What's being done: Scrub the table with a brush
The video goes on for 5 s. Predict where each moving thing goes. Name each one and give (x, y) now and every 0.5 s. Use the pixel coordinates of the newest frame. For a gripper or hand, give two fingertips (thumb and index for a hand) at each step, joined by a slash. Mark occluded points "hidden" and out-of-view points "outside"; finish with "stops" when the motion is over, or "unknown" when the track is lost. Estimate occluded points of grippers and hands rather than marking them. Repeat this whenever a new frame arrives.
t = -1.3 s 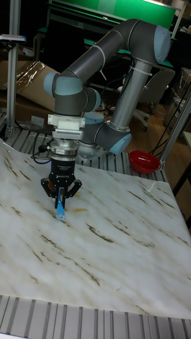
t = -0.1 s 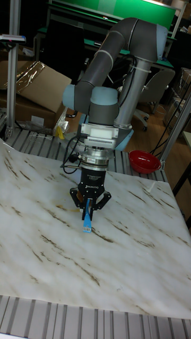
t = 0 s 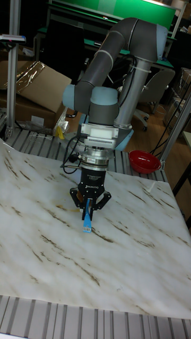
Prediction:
blue-handled brush with brown bristles: (87, 208) (74, 205) (62, 201) (53, 198) (61, 199) (70, 199) (68, 199) (66, 199) (64, 200) (66, 200) (67, 200)
red bowl: (144, 162) (144, 162) (144, 162) (144, 163) (126, 169) (107, 175) (100, 175) (92, 175) (87, 174) (92, 174) (94, 175)
black two-finger gripper: (83, 220)/(91, 220) (72, 218)/(80, 219) (61, 216)/(68, 217) (52, 214)/(59, 216) (60, 217)/(68, 219) (69, 219)/(77, 221) (67, 219)/(75, 221) (65, 220)/(73, 221) (64, 220)/(72, 221) (65, 220)/(73, 220) (66, 219)/(75, 220)
human hand: outside outside outside (156, 164)/(158, 170) (137, 167)/(138, 166) (118, 169)/(118, 162) (113, 169)/(112, 162) (107, 168)/(106, 161) (103, 167)/(101, 160) (106, 166)/(104, 159) (107, 166)/(105, 159)

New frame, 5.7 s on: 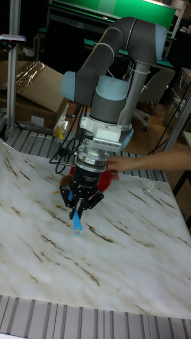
blue-handled brush with brown bristles: (72, 199) (75, 198) (78, 197) (81, 197) (86, 201) (79, 202) (73, 202) (64, 200) (66, 201) (70, 203) (75, 206)
red bowl: (91, 176) (111, 171) (131, 167) (143, 164) stops
black two-finger gripper: (71, 219)/(79, 220) (74, 216)/(82, 217) (77, 214)/(85, 215) (80, 213)/(88, 214) (84, 216)/(92, 216) (78, 217)/(86, 217) (72, 218)/(80, 218) (64, 216)/(72, 216) (65, 216)/(73, 216) (69, 217)/(77, 217) (74, 220)/(82, 220)
human hand: (105, 169)/(105, 161) (124, 166)/(125, 161) (144, 164)/(144, 160) (155, 162)/(156, 162) (158, 164)/(158, 174) (167, 182)/(168, 188) (176, 200)/(177, 202) (178, 204)/(179, 206) stops

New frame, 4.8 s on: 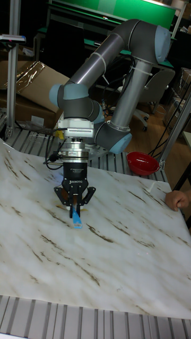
blue-handled brush with brown bristles: (73, 204) (79, 210) (86, 215) (85, 216) (82, 217) (78, 218) (88, 217) (90, 217) (80, 219) (71, 220) (64, 211)
black two-finger gripper: (71, 218)/(79, 217) (79, 224)/(87, 224) (87, 231)/(95, 230) (86, 233)/(94, 232) (83, 233)/(91, 233) (80, 234)/(88, 233) (88, 233)/(95, 232) (89, 233)/(97, 233) (81, 235)/(89, 234) (73, 237)/(81, 236) (65, 227)/(73, 227)

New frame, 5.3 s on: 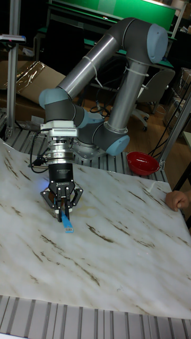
blue-handled brush with brown bristles: (60, 206) (67, 205) (73, 204) (79, 207) (84, 213) (89, 219) (80, 217) (73, 213) (76, 206) (78, 199) (79, 197)
black two-finger gripper: (60, 222)/(68, 221) (65, 221)/(73, 220) (71, 220)/(78, 219) (76, 224)/(83, 223) (81, 230)/(88, 229) (86, 236)/(94, 236) (77, 236)/(85, 236) (70, 231)/(79, 232) (68, 222)/(81, 223) (67, 212)/(82, 214) (63, 206)/(79, 208)

